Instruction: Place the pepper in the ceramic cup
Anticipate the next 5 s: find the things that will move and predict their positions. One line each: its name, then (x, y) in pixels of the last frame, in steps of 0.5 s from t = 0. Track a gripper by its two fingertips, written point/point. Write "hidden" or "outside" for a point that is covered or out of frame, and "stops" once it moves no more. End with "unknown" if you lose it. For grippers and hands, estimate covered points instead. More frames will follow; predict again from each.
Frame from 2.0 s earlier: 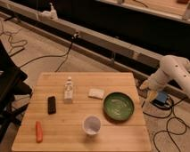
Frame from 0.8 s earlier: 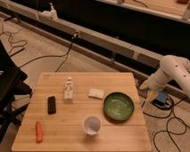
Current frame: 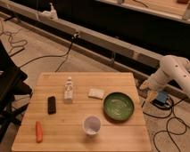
robot's right gripper: (147, 103)/(141, 89) (150, 100)/(142, 86) (130, 94)/(117, 83) (103, 103)/(88, 93) (101, 105)/(86, 95) (93, 103)/(79, 94) (76, 103)/(61, 95) (62, 112)/(43, 108) (63, 112)/(44, 108) (58, 115)/(39, 112) (47, 124)/(28, 121)

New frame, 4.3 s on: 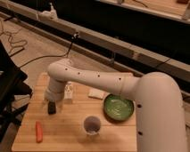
red pepper: (39, 132) (39, 132) (39, 132) (39, 132) (39, 132) (39, 132) (39, 132) (38, 132) (39, 128) (49, 120) (60, 113)
robot's right gripper: (61, 113)/(42, 110) (51, 120)/(32, 118) (44, 128)/(24, 126) (44, 128)/(24, 126) (42, 131)/(23, 129) (43, 134)/(24, 132) (43, 137)/(24, 136) (39, 138)/(31, 138) (38, 133)/(37, 133) (47, 125)/(46, 124) (59, 118)/(58, 117)

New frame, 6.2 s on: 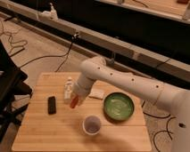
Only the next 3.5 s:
red pepper: (75, 100) (80, 102) (84, 105) (87, 108) (90, 115) (93, 121) (93, 123) (95, 127)
robot's right gripper: (75, 104)/(74, 103) (81, 104)/(80, 103) (83, 107)/(82, 106) (89, 109)/(88, 108) (95, 117)/(94, 116) (95, 124)/(91, 121) (99, 130)/(85, 119) (101, 131)/(85, 118)

